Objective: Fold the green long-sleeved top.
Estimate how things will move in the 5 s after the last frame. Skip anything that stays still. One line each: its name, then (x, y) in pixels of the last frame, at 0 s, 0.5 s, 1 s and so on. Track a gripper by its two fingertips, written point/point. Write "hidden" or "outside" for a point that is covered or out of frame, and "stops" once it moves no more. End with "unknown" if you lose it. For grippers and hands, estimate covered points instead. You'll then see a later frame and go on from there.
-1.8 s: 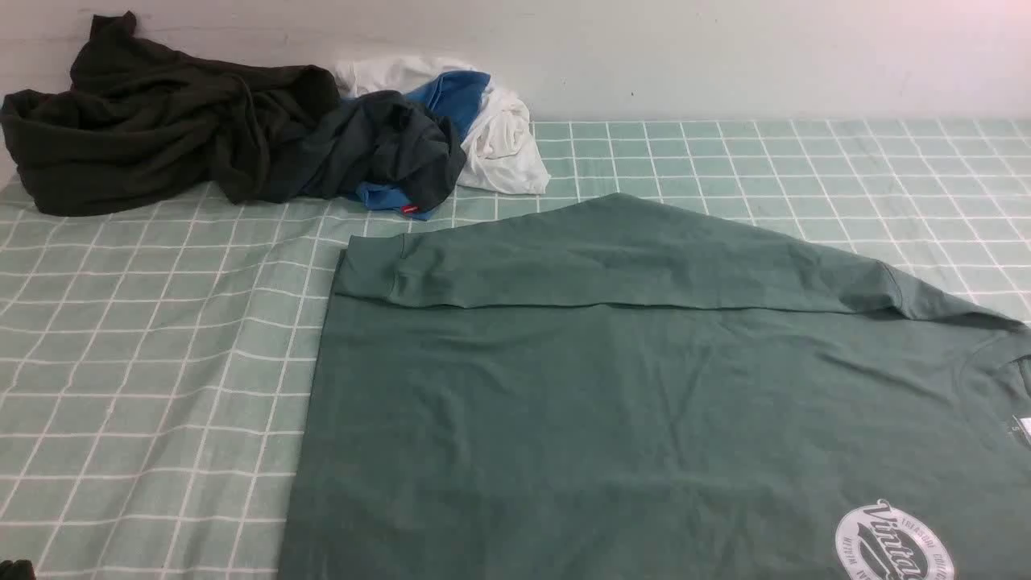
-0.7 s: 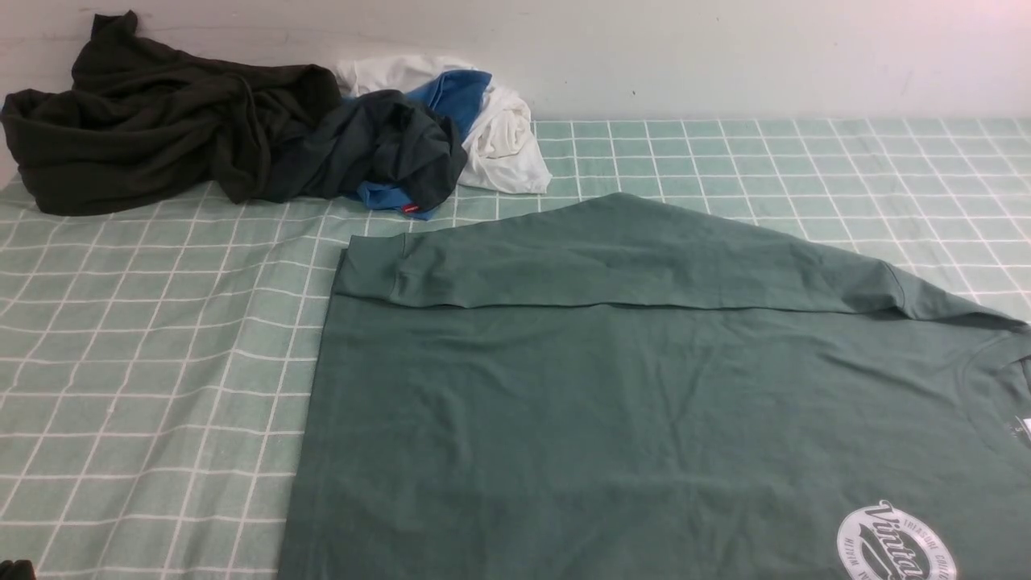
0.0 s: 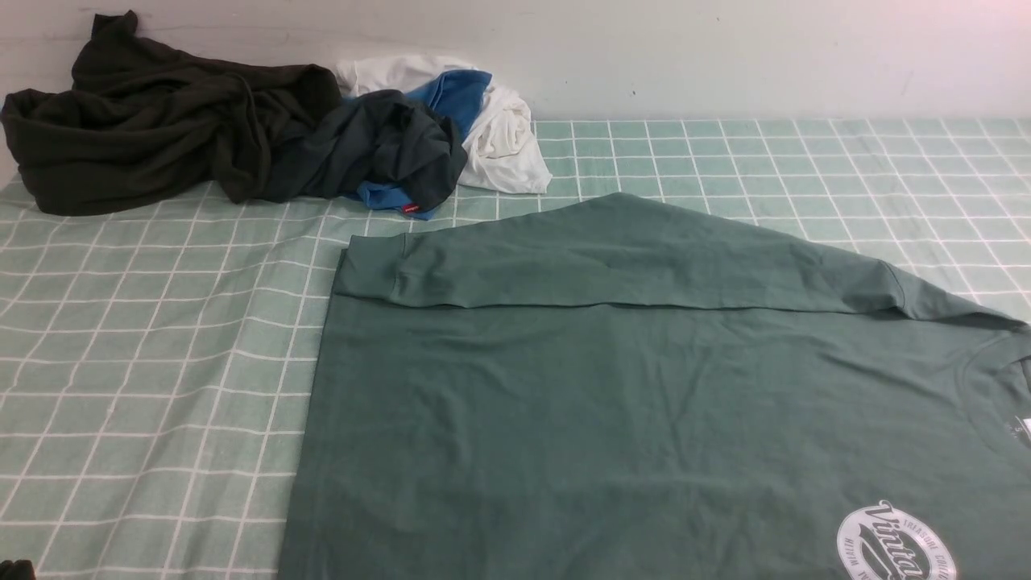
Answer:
robot's left gripper: (26, 576)/(26, 576) (39, 573)/(40, 573) (96, 562)/(96, 562) (119, 537)/(119, 537) (145, 475)/(145, 475) outside outside outside (429, 355)/(433, 359) (441, 289)/(444, 293) (422, 299)/(444, 319)
robot's right gripper: outside outside outside outside outside outside (939, 578)/(939, 578) (930, 576)/(930, 576) (952, 537)/(952, 537) (1025, 507)/(1025, 507) (1015, 490)/(1015, 490)

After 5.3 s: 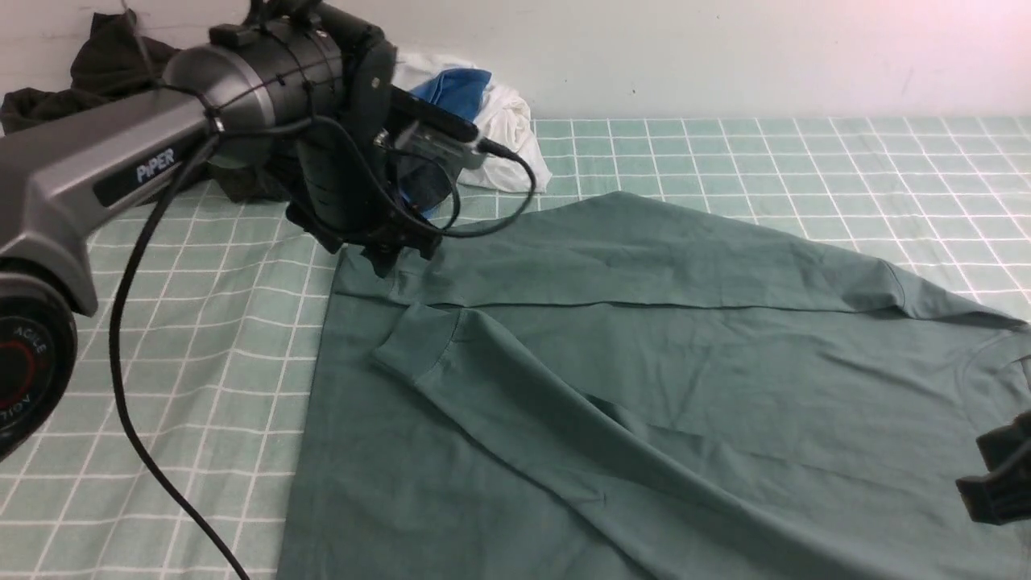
robot's left gripper: (347, 246)/(388, 267) (347, 264)/(386, 274) (354, 251)/(392, 260) (373, 248)/(375, 249) (442, 177)/(444, 178) (452, 108)/(455, 109) (355, 458)/(359, 460) (296, 496)/(354, 533) outside outside outside
robot's right gripper: (996, 455)/(996, 455) (973, 433)/(973, 433) (957, 447)/(957, 447) (956, 447)/(956, 447) (956, 447)/(956, 447) (979, 425)/(979, 425) (995, 429)/(995, 429) (987, 456)/(988, 455) outside/(919, 575) outside outside

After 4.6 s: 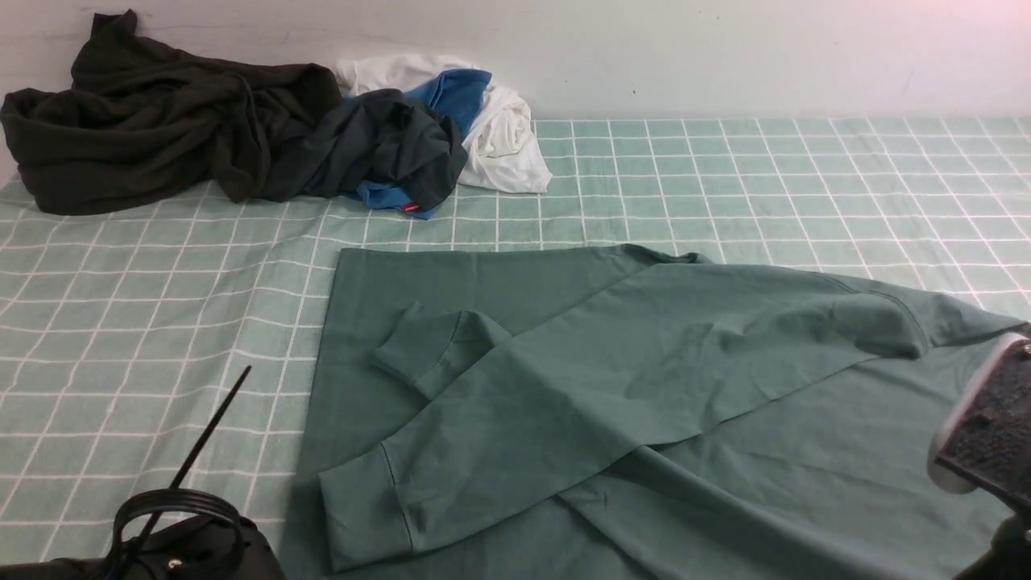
green long-sleeved top: (657, 427) (657, 427) (652, 429) (644, 432) (636, 435) (635, 435) (621, 417) (629, 393) (640, 382) (631, 387) (631, 387)
robot's left gripper: outside outside outside outside outside outside outside (268, 267)/(270, 270) (330, 284)/(332, 286) (314, 412)/(337, 435) (333, 396)/(353, 423)
robot's right gripper: outside outside outside outside outside outside (917, 578)/(916, 575) (840, 302)/(841, 299) (796, 292)/(797, 290) (797, 302)/(798, 300) (794, 303)/(795, 301)

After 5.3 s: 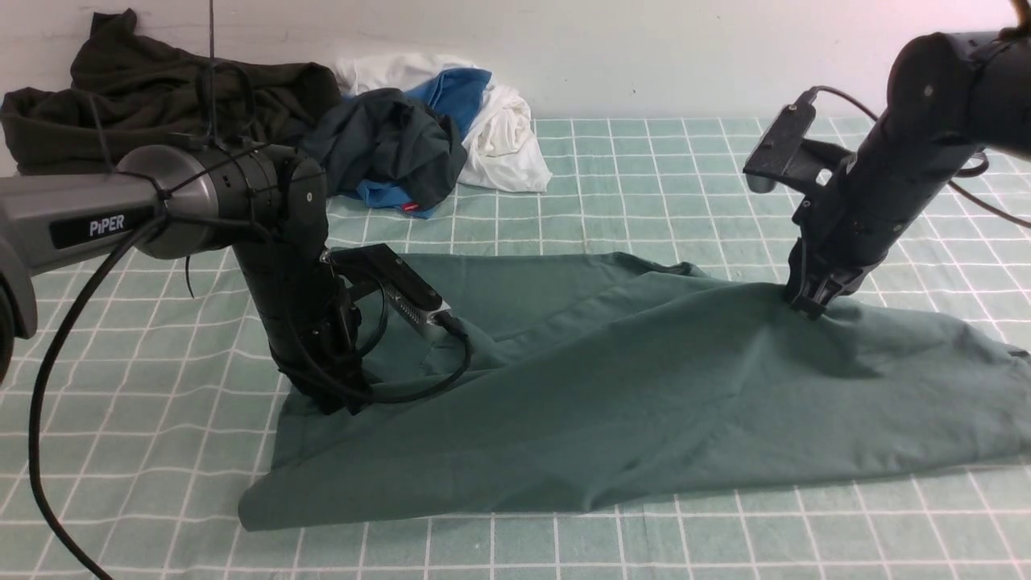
green long-sleeved top: (630, 388) (621, 376) (622, 339) (631, 340) (642, 344) (644, 348) (644, 348) (644, 348) (644, 348) (597, 343) (546, 339)
robot's left gripper: (334, 405)/(336, 407) (329, 283)/(330, 284) (334, 223)/(335, 224) (359, 236)/(364, 241) (332, 188)/(365, 205) (330, 412)/(330, 412) (328, 413)/(328, 413) (329, 413)/(329, 413) (318, 397)/(318, 397) (162, 169)/(162, 169) outside
robot's right gripper: (792, 303)/(793, 301) (800, 299)/(801, 297) (797, 246)/(798, 244) (787, 259)/(799, 249) (839, 236)/(885, 218) (911, 354)/(958, 349) (1029, 357)/outside (1011, 394)/outside outside (983, 109)/(990, 107) (475, 232)/(480, 229)

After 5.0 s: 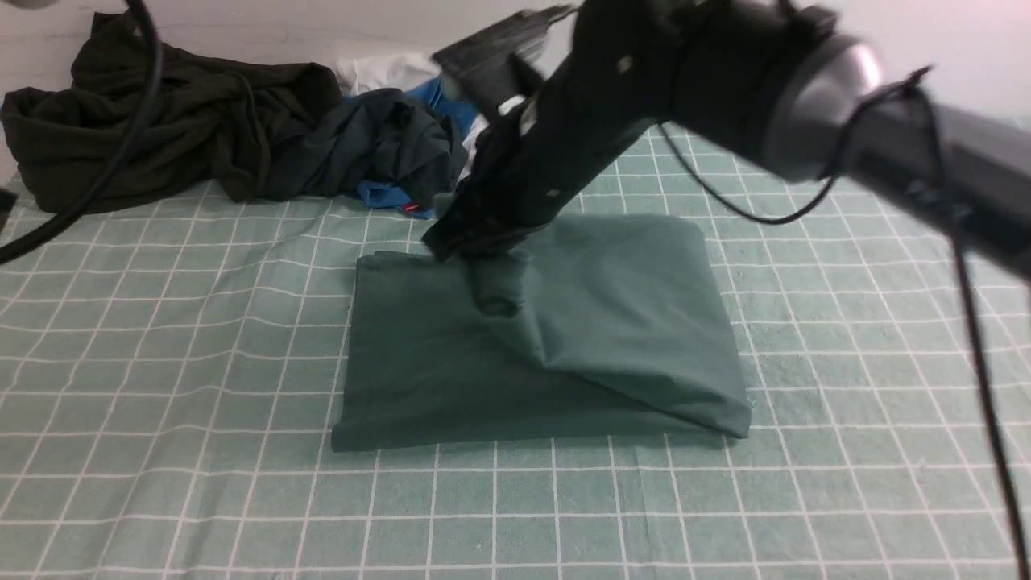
robot's left gripper: outside outside (91, 239)/(91, 239) (411, 347)/(411, 347) (426, 397)/(426, 397) (210, 262)/(210, 262) (19, 472)/(19, 472) outside outside stops
robot's right gripper: (460, 244)/(465, 240) (371, 318)/(378, 314) (511, 234)/(556, 201) (643, 267)/(688, 255) (651, 265)/(696, 254) (683, 54)/(739, 42) outside outside outside outside outside

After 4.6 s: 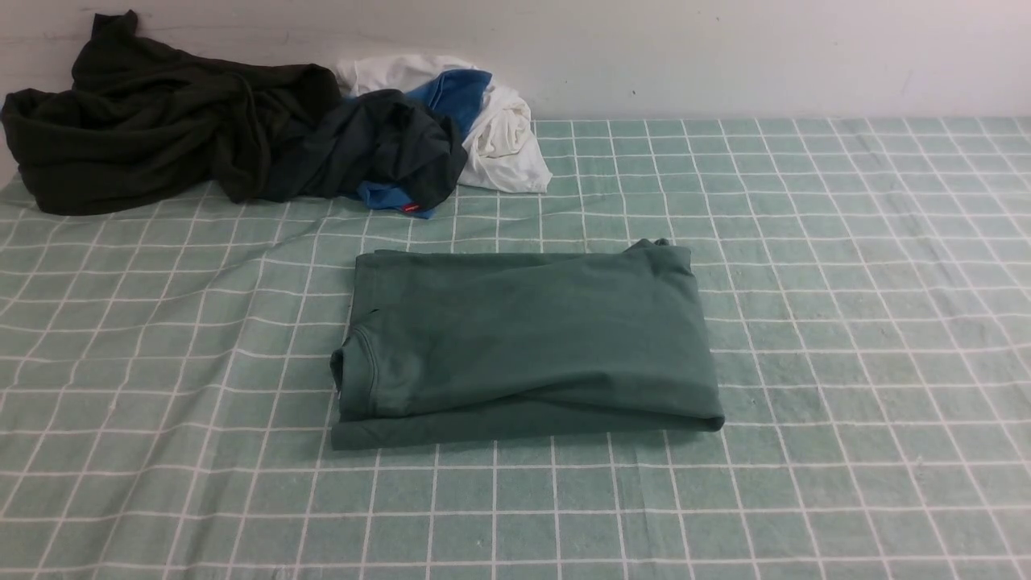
robot's left gripper: outside outside outside outside outside outside outside (20, 569)/(20, 569) stops

